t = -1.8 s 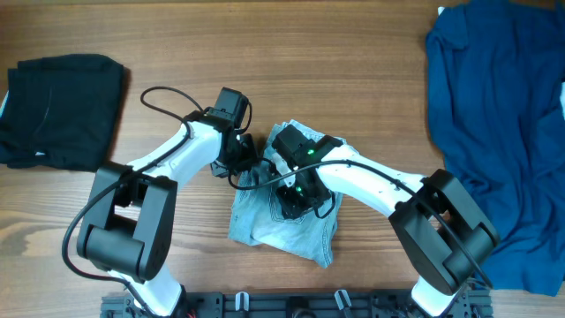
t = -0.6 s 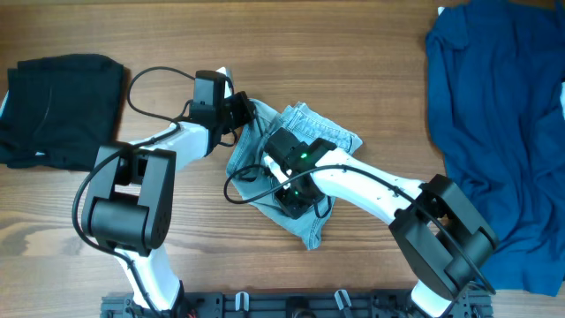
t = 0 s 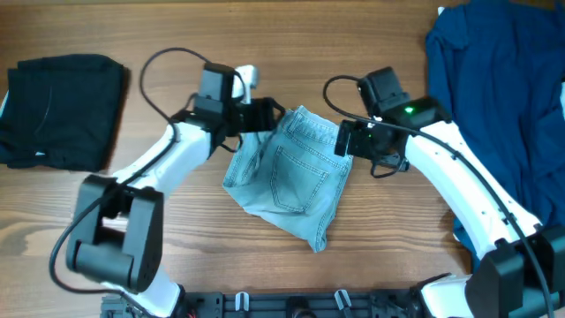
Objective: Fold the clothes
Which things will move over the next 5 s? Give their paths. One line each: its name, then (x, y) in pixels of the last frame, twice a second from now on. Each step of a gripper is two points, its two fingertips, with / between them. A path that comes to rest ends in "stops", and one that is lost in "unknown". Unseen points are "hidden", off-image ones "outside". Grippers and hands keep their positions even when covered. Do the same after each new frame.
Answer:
light blue denim shorts: (290, 174) (291, 175) (286, 165) (279, 155) (276, 152) (293, 159) (305, 159) (305, 151) (67, 88) (67, 112) (66, 117)
robot's left gripper: (259, 113)/(282, 111) (283, 135)/(287, 135) (264, 127)/(265, 127) (237, 122)/(239, 122) (205, 130)/(238, 115) (275, 133)/(276, 133) (281, 143)/(299, 139) (283, 131)/(284, 131) (29, 67)/(30, 66) outside (8, 143)/(16, 105)
robot's right gripper: (340, 148)/(383, 159) (335, 164)/(338, 165) (316, 126)/(319, 126) (296, 123)/(304, 122) (314, 118)/(339, 117) (320, 125)/(345, 125) (337, 137)/(356, 140) (342, 123)/(369, 125) (370, 99)/(405, 104) (370, 101)/(406, 106) (370, 104)/(406, 109)

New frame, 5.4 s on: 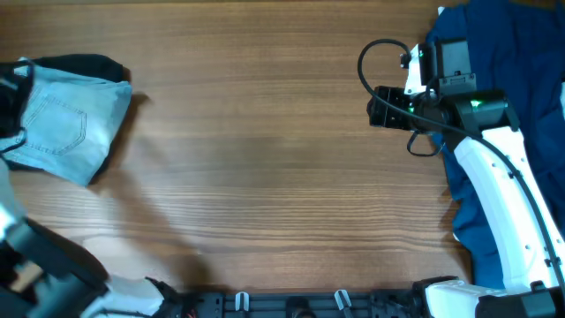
robot's left gripper: (18, 101)/(29, 67) (68, 188)/(88, 150) (62, 208)/(70, 168) (44, 203)/(51, 165) (50, 214)/(57, 175) (155, 144)/(193, 123) (161, 179)/(211, 169) (152, 189)/(205, 185) (152, 190)/(205, 186) (152, 190)/(205, 186) (124, 186)/(174, 169)
robot's right gripper: (370, 108)/(407, 113) (369, 115)/(410, 119) (369, 118)/(410, 123) (366, 117)/(407, 121) (365, 116)/(406, 121) (357, 105)/(398, 113) (405, 145)/(455, 151) (417, 195)/(467, 202) (401, 165)/(452, 156) (384, 168)/(432, 159) (384, 168)/(432, 159)

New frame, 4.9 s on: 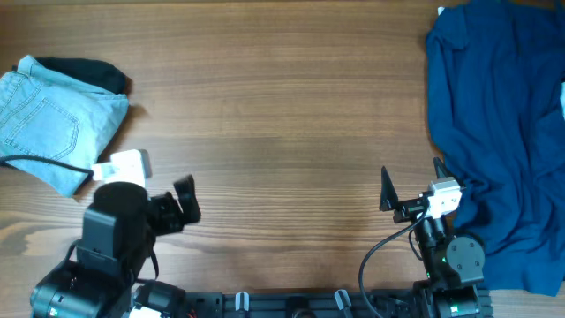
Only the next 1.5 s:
robot's left gripper: (140, 189)/(193, 180) (134, 173)/(181, 168) (147, 168)/(195, 171) (148, 168)/(196, 171)

